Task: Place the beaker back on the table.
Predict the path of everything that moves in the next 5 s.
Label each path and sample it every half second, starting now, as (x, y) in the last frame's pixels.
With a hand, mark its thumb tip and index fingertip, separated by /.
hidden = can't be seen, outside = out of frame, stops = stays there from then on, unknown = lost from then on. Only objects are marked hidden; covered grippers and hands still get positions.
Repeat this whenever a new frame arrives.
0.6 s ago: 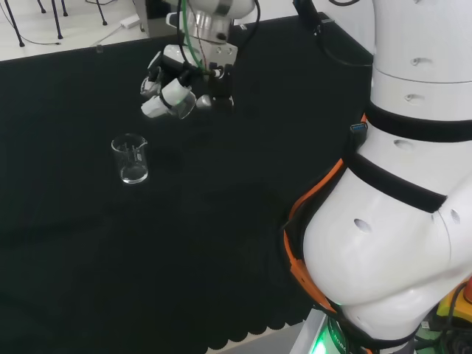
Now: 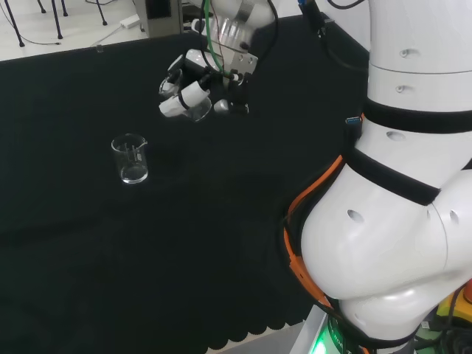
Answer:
clear glass beaker: (187, 99) (190, 107) (194, 114) (194, 120) (194, 124) (193, 129) (192, 132) stops
white and black robot hand: (163, 109)/(163, 91) (167, 115)/(169, 97) (172, 121)/(175, 103) (173, 125)/(176, 108) (173, 130)/(176, 112) (173, 135)/(176, 117) (171, 139)/(175, 121) stops

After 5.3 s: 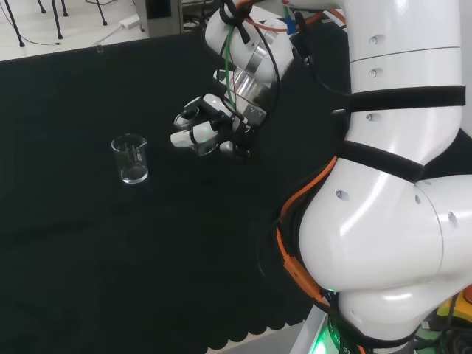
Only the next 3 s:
white and black robot hand: (174, 139)/(178, 122) (178, 137)/(180, 119) (181, 134)/(181, 116) (184, 132)/(181, 110) (185, 125)/(183, 100) (192, 112)/(190, 85) (196, 104)/(195, 77)

